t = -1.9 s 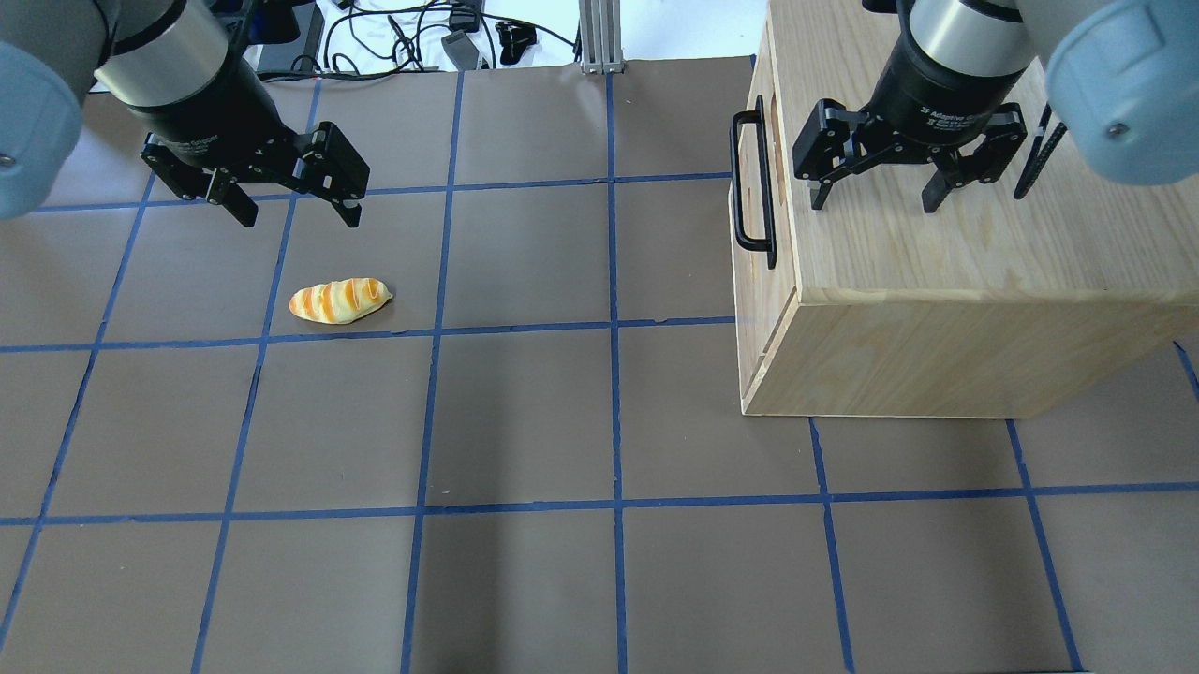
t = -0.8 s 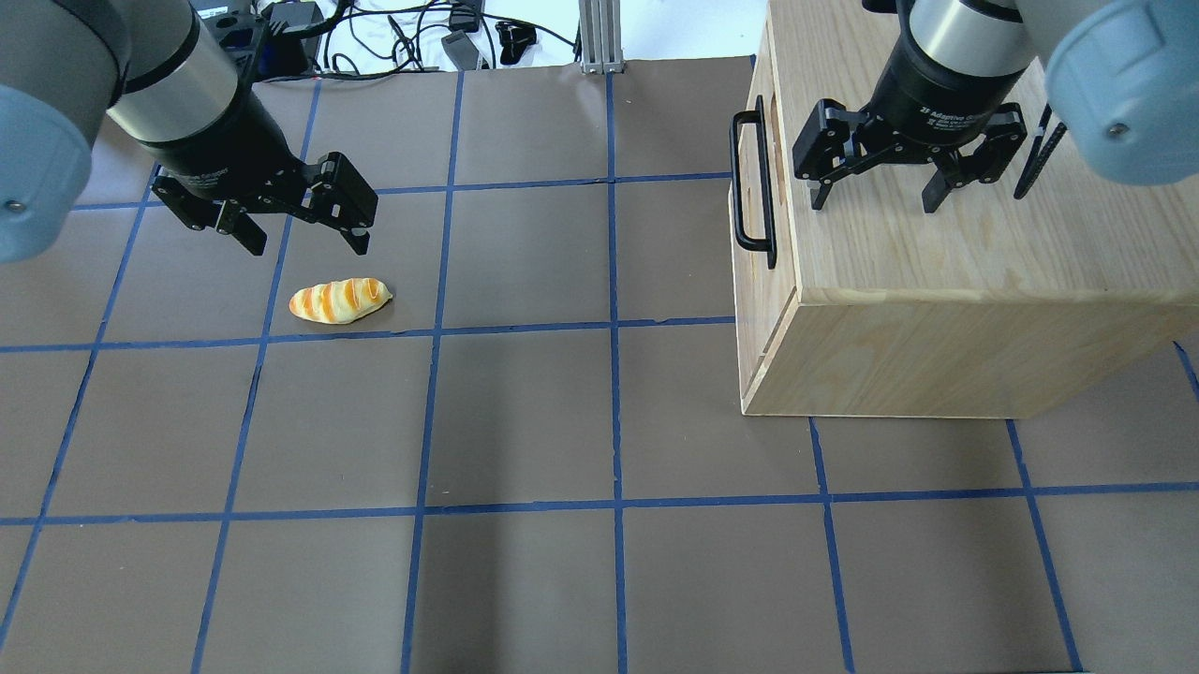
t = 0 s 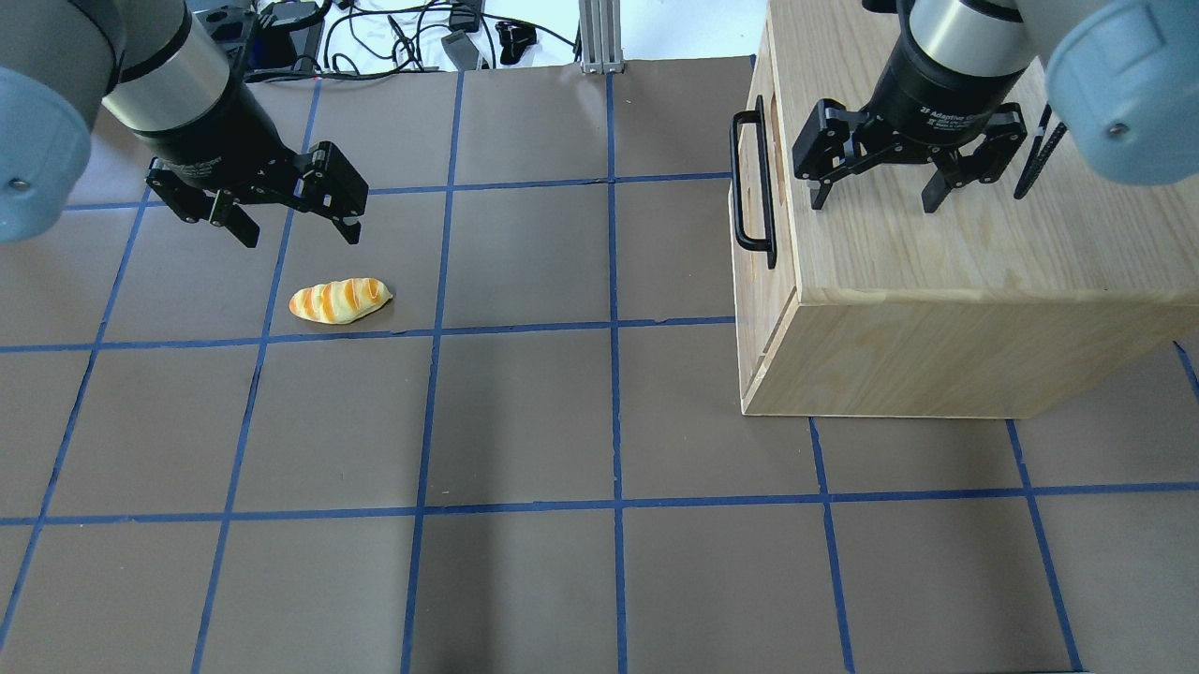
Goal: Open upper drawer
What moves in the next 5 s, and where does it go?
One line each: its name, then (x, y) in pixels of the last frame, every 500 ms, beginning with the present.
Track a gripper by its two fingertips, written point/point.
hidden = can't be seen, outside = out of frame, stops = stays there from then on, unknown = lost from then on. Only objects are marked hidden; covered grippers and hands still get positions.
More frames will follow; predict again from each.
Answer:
robot's left gripper: (260, 239)/(353, 235) (307, 210)/(397, 200) (417, 192)/(504, 178) (519, 181)/(602, 156) (597, 187)/(679, 159) (638, 200)/(720, 172) (651, 207)/(732, 179) (665, 211)/(746, 183) (675, 219)/(755, 191) (675, 221)/(754, 194) (667, 224)/(746, 200)

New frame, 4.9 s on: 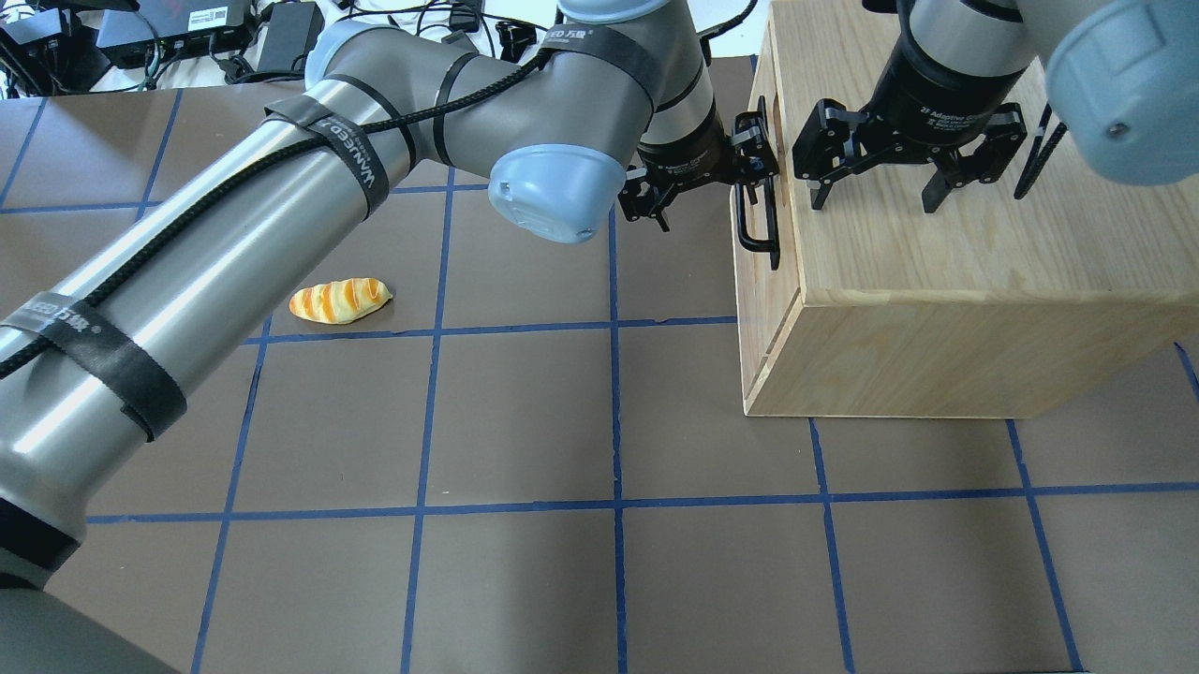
wooden drawer with black handle: (892, 185) (883, 185) (873, 185) (853, 185) (828, 185) (806, 185) (776, 185) (751, 185) stops
robot's left gripper: (669, 224)/(749, 199) (657, 221)/(735, 199) (643, 212)/(722, 193) (622, 202)/(701, 182) (597, 196)/(675, 176) (576, 194)/(653, 173) (550, 187)/(627, 164) (514, 176)/(591, 153) (485, 173)/(563, 151) (487, 170)/(565, 145) (507, 177)/(584, 150)

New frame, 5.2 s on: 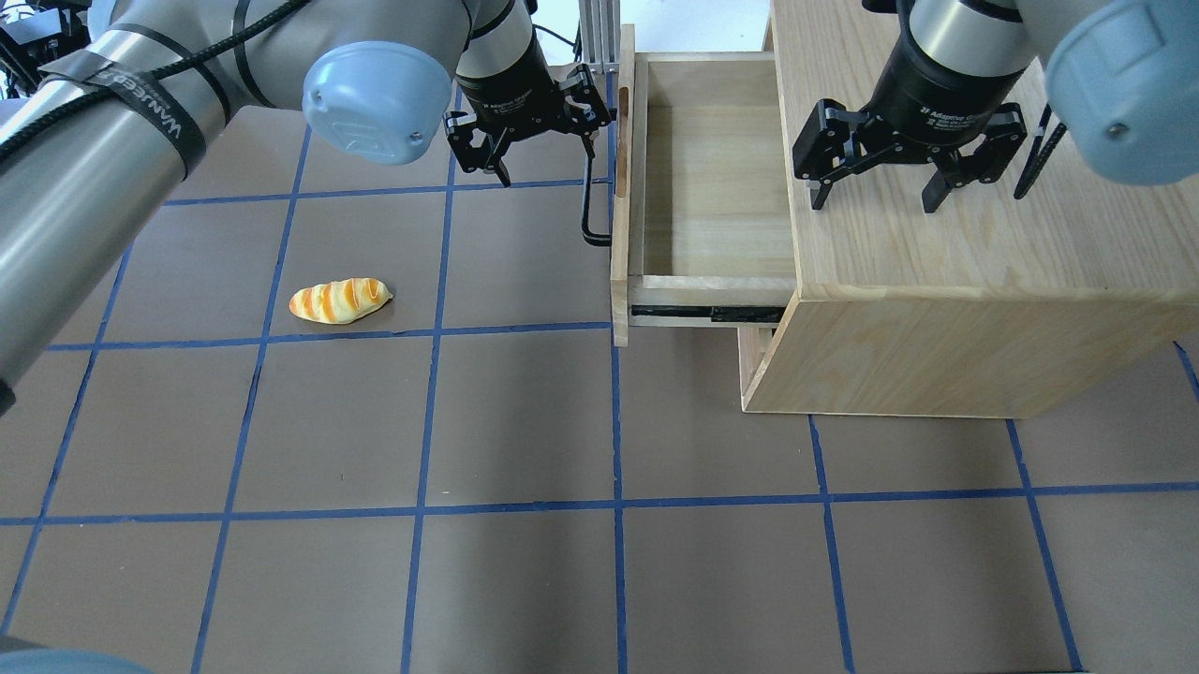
wooden drawer with black handle: (744, 185) (739, 185) (738, 185) (738, 185) (738, 185) (732, 185) (721, 185) stops
robot's left gripper: (510, 179)/(586, 153) (514, 187)/(589, 162) (511, 190)/(587, 166) (510, 180)/(586, 155) (517, 188)/(593, 162) (509, 188)/(584, 163) (495, 184)/(571, 162) (482, 169)/(561, 145) (445, 163)/(530, 141) (348, 155)/(437, 139) (293, 162)/(383, 147)

